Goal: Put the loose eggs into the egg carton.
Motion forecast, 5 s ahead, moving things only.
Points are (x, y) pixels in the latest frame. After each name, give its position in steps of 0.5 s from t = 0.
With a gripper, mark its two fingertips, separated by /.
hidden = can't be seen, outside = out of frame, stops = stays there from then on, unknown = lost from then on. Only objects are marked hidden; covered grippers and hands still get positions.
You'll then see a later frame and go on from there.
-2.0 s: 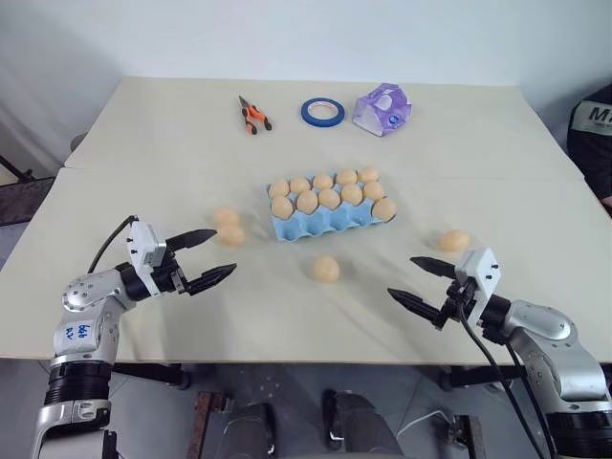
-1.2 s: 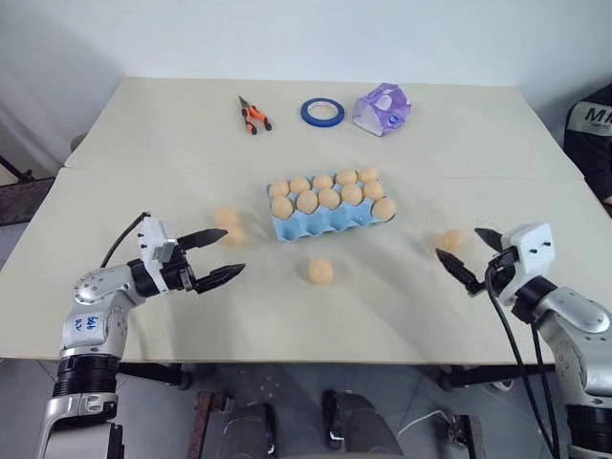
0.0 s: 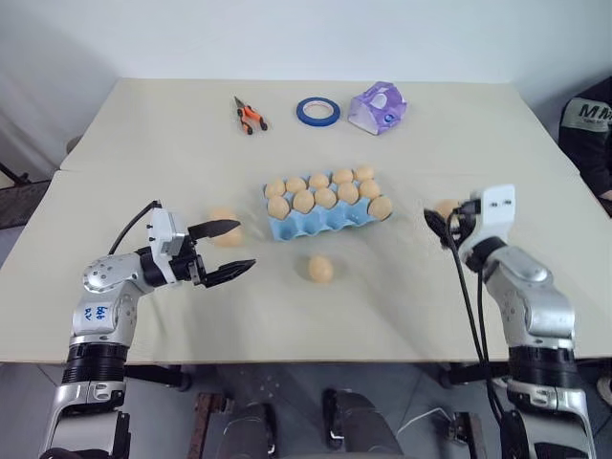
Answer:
brown egg: (447, 211) (356, 199) (358, 208) (366, 210) (363, 211) (362, 211) (362, 211) (359, 210) hidden (356, 209) (358, 209)
brown egg: (320, 269) (319, 270) (318, 269) (323, 270) (322, 271) (322, 271) (322, 271) (319, 267) (332, 195) (332, 212) (334, 214)
left gripper: (241, 223)/(256, 261) (239, 222)/(255, 259) (233, 221)/(251, 257) (233, 220)/(251, 256) (229, 229)/(245, 266) (204, 255)/(220, 293) (196, 262)/(213, 299) (196, 258)/(215, 296) (198, 252)/(218, 290) (198, 250)/(219, 286) (196, 238)/(220, 273)
right gripper: (460, 206)/(425, 209) (368, 191)/(338, 203) (368, 188)/(331, 205) (397, 237)/(370, 268) (417, 262)/(395, 301) (369, 250)/(345, 285) (325, 256)/(302, 286) (326, 255)/(306, 274) (345, 186)/(319, 202) (341, 188)/(314, 208) (346, 206)/(321, 236)

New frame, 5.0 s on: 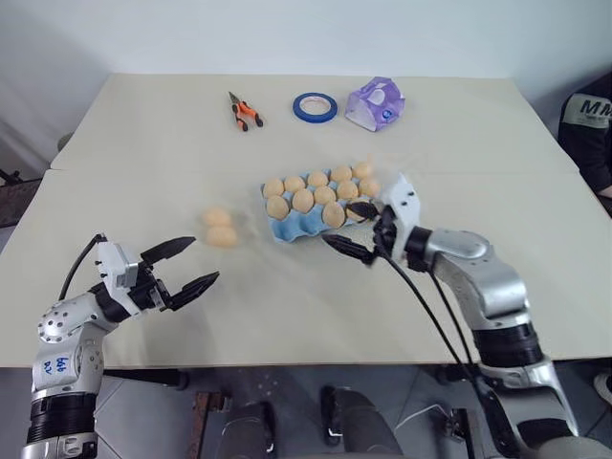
brown egg: (358, 209) (358, 210) (365, 212) (365, 212) (366, 212) (371, 211) (384, 206) stops
brown egg: (334, 214) (333, 216) (340, 216) (340, 216) (341, 216) (347, 215) (361, 210) stops
brown egg: (222, 236) (223, 237) (231, 235) (231, 235) (237, 237) (274, 236) (330, 203) (335, 216) stops
brown egg: (217, 219) (218, 220) (229, 218) (229, 218) (227, 217) (231, 216) stops
blue egg carton: (325, 204) (325, 205) (334, 206) (334, 206) (334, 206) (340, 204) (352, 200) stops
left gripper: (196, 238)/(220, 273) (142, 246)/(181, 266) (155, 253)/(195, 270) (194, 237)/(231, 250) (224, 230)/(258, 239) (262, 230)/(290, 236) (320, 193)/(347, 204) (333, 187)/(363, 206) (305, 205)/(336, 230) (217, 236)/(249, 254) (188, 220)/(222, 234)
right gripper: (346, 206)/(321, 236) (399, 244)/(386, 279) (403, 238)/(390, 273) (403, 234)/(387, 267) (404, 231)/(386, 263) (406, 231)/(386, 262) (407, 236)/(386, 264) (409, 238)/(386, 266) (409, 238)/(386, 266) (406, 238)/(384, 266) (404, 236)/(384, 265)

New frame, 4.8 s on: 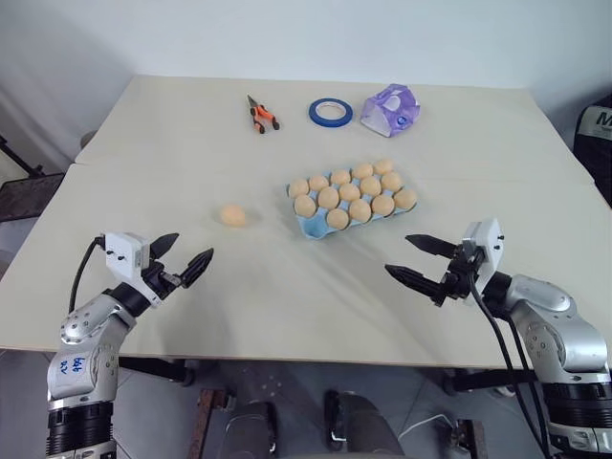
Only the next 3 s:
brown egg: (232, 215) (235, 216) (241, 214) (269, 206) (310, 207) (314, 226) (309, 225)
left gripper: (179, 233)/(213, 249) (203, 199)/(234, 212) (224, 202)/(251, 215) (263, 195)/(286, 212) (308, 185)/(327, 211) (311, 180)/(329, 210) (229, 220)/(245, 250)

